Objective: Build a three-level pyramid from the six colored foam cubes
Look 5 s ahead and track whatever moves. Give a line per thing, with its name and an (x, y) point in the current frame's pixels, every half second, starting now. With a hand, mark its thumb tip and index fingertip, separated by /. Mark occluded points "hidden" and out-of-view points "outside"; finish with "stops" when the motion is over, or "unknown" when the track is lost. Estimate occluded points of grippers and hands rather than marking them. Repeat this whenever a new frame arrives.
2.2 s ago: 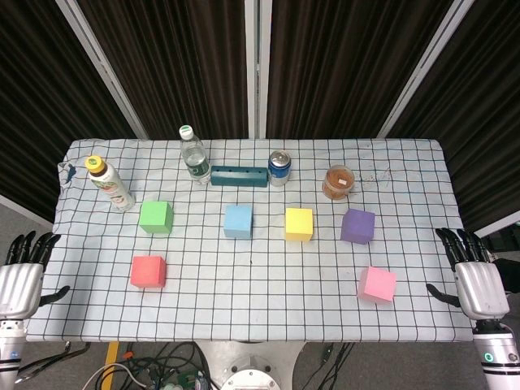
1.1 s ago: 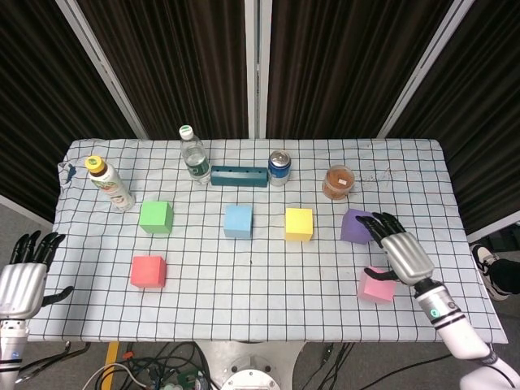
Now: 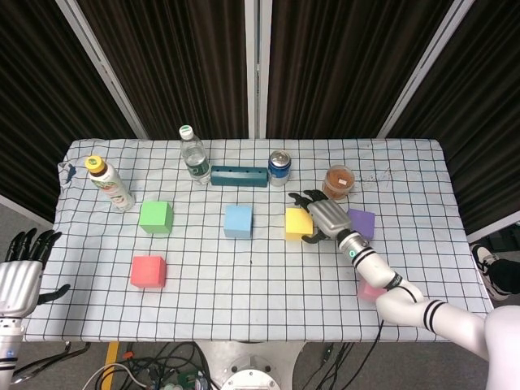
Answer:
yellow foam cube: (299, 224) (293, 223) (275, 221) (266, 222) (264, 222) (263, 222) (262, 222) stops
left robot hand: (69, 286)/(61, 233) (70, 286)/(62, 233) (68, 287)/(59, 234) (68, 288)/(59, 235) (68, 288)/(59, 235) (68, 288)/(59, 235) (67, 288)/(58, 235) (67, 288)/(58, 235) (67, 287)/(58, 235) (69, 286)/(62, 234) (82, 278)/(78, 226)
right robot hand: (302, 237)/(289, 194) (296, 236)/(284, 205) (278, 234)/(266, 203) (270, 235)/(259, 203) (267, 235)/(256, 204) (266, 235)/(255, 204) (265, 234)/(254, 204) (263, 234)/(252, 202) (262, 235)/(251, 199) (278, 236)/(266, 191) (338, 231)/(334, 179)

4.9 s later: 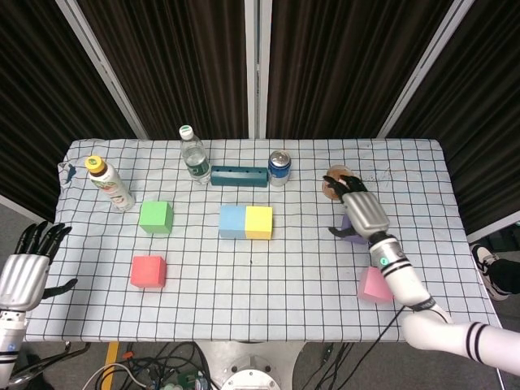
green foam cube: (156, 217) (156, 217) (156, 217) (156, 217) (158, 216) (167, 215) (188, 214) (197, 218) (201, 218) stops
left robot hand: (76, 280)/(71, 228) (105, 266)/(107, 216) (129, 235)/(135, 188) (142, 234)/(149, 190) (152, 232)/(160, 194) (162, 228)/(170, 198) (182, 227)/(191, 197) (191, 229)/(200, 200) (196, 230)/(205, 201) (200, 231)/(207, 202) (201, 232)/(209, 202)
right robot hand: (329, 229)/(323, 177) (369, 238)/(372, 183) (379, 234)/(386, 176) (383, 235)/(389, 178) (386, 237)/(392, 180) (388, 237)/(394, 181) (391, 238)/(399, 181) (394, 239)/(402, 182) (395, 238)/(403, 181) stops

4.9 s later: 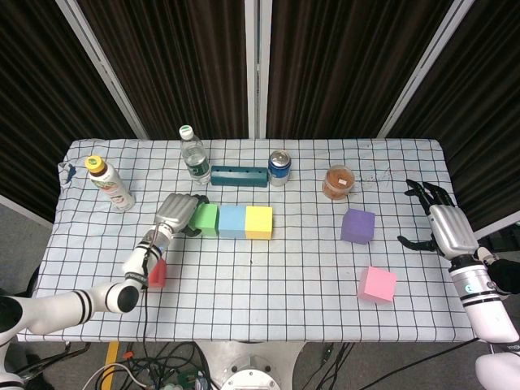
left robot hand: (201, 232)/(209, 202) (202, 232)/(210, 202) (200, 233)/(211, 199) (200, 233)/(211, 201) (202, 233)/(212, 202) (203, 234)/(214, 202) (204, 234)/(215, 202) (202, 236)/(215, 198) (176, 233)/(188, 187) (140, 271)/(150, 224) (140, 288)/(151, 243)

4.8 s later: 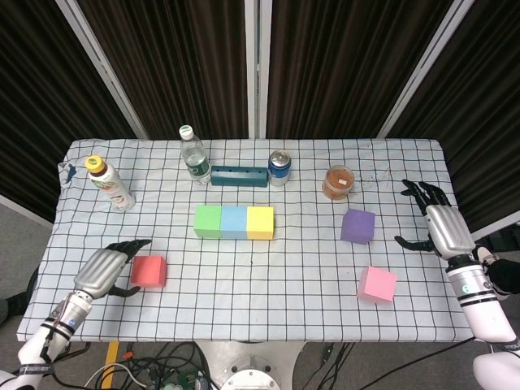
red foam cube: (148, 271) (148, 271) (150, 269) (171, 237) (198, 207) (213, 208) (218, 210) stops
left robot hand: (140, 288)/(151, 241) (140, 288)/(151, 245) (144, 284)/(150, 251) (164, 252)/(170, 219) (192, 221)/(198, 187) (208, 220)/(215, 188) (212, 222)/(221, 191) (214, 224)/(223, 193) (214, 224)/(222, 193) (213, 223)/(221, 192) (212, 225)/(222, 184)
right robot hand: (395, 237)/(402, 180) (395, 239)/(402, 182) (395, 239)/(403, 182) (394, 240)/(402, 183) (396, 242)/(404, 183) (401, 242)/(409, 184) stops

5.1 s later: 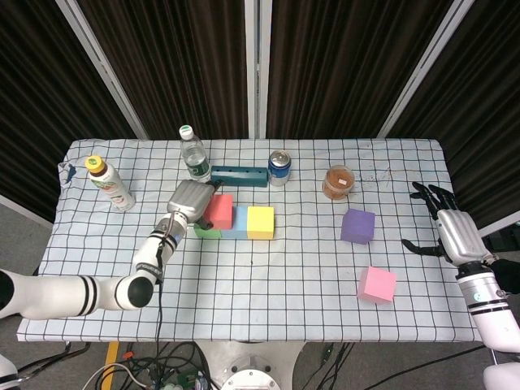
purple foam cube: (357, 226) (357, 226) (357, 226) (357, 226) (344, 221) (303, 208) (275, 209) (257, 210) (252, 210) (248, 210) (246, 212)
left robot hand: (212, 225)/(222, 182) (210, 223)/(221, 171) (162, 221)/(165, 170) (128, 230)/(125, 179) (119, 238)/(114, 188) (109, 247)/(105, 198) (109, 251)/(104, 202) (108, 255)/(104, 206) stops
right robot hand: (402, 241)/(413, 183) (403, 247)/(411, 191) (390, 250)/(399, 198) (367, 242)/(370, 193) (351, 233)/(348, 189) (312, 220)/(300, 172) (285, 221)/(270, 174) (266, 222)/(251, 176) (259, 222)/(247, 176) (255, 221)/(244, 175) (253, 224)/(243, 177)

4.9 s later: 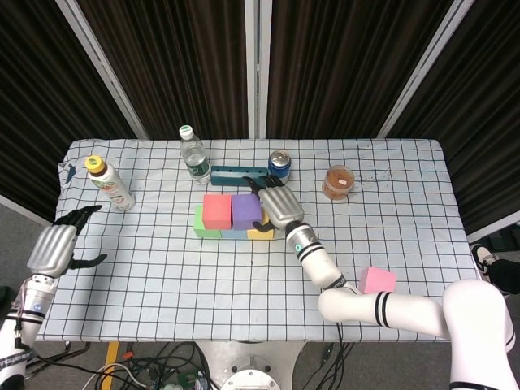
left robot hand: (106, 255)/(102, 206) (106, 257)/(100, 208) (106, 257)/(101, 208) (105, 257)/(100, 208) (105, 258)/(100, 208) (105, 258)/(99, 208) (104, 258)/(99, 208) (104, 258)/(98, 208) (101, 256)/(94, 206) (98, 252)/(90, 202) (104, 250)/(97, 201)
right robot hand: (253, 223)/(243, 177) (253, 225)/(244, 178) (256, 226)/(247, 179) (254, 225)/(244, 177) (253, 225)/(244, 176) (253, 224)/(244, 176) (253, 224)/(244, 176) (253, 225)/(244, 178) (266, 225)/(260, 176) (317, 241)/(314, 187) (369, 282)/(370, 225)

